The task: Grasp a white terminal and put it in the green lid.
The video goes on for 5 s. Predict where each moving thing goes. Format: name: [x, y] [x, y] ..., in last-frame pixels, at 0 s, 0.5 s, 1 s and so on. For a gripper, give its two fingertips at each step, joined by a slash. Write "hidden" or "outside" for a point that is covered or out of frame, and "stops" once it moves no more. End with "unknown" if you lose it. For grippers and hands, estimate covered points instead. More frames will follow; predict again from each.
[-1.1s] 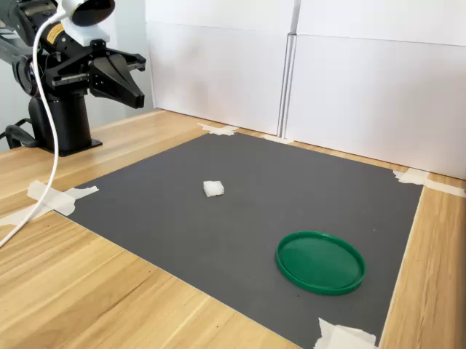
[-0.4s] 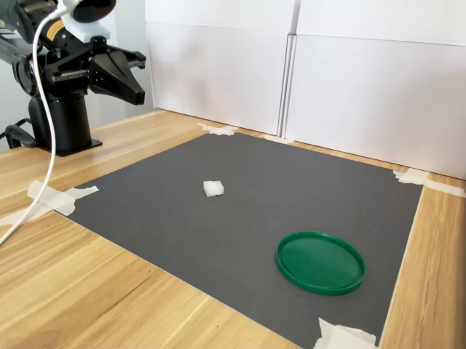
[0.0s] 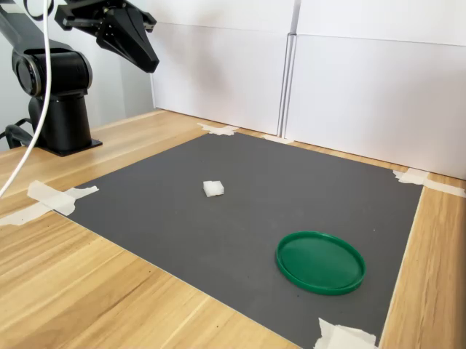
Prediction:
black robot gripper: [152, 67]/[155, 65] [179, 61]/[181, 60] [204, 57]/[202, 55] [207, 80]/[202, 77] [213, 107]/[189, 94] [208, 157]/[185, 144] [216, 176]/[196, 160] [226, 182]/[206, 165] [218, 188]/[200, 170] [222, 196]/[204, 178] [220, 201]/[203, 182]

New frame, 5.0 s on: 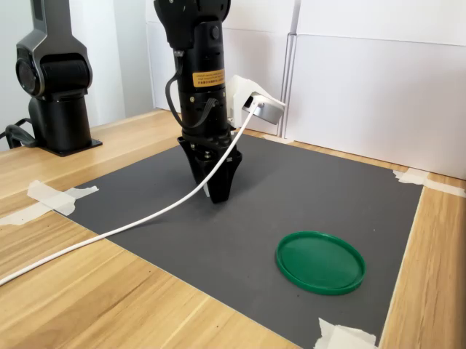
white terminal block: [213, 188] [213, 189] [238, 185] [283, 212] [300, 236] [310, 257] stops
black robot gripper: [220, 201]/[203, 182] [217, 197]/[207, 187] [242, 194]/[234, 183] [287, 224]/[277, 210] [309, 248]/[292, 226] [326, 262]/[303, 233] [352, 209]/[325, 186] outside [148, 43]/[153, 41] [130, 90]/[134, 89] [129, 89]/[133, 87]

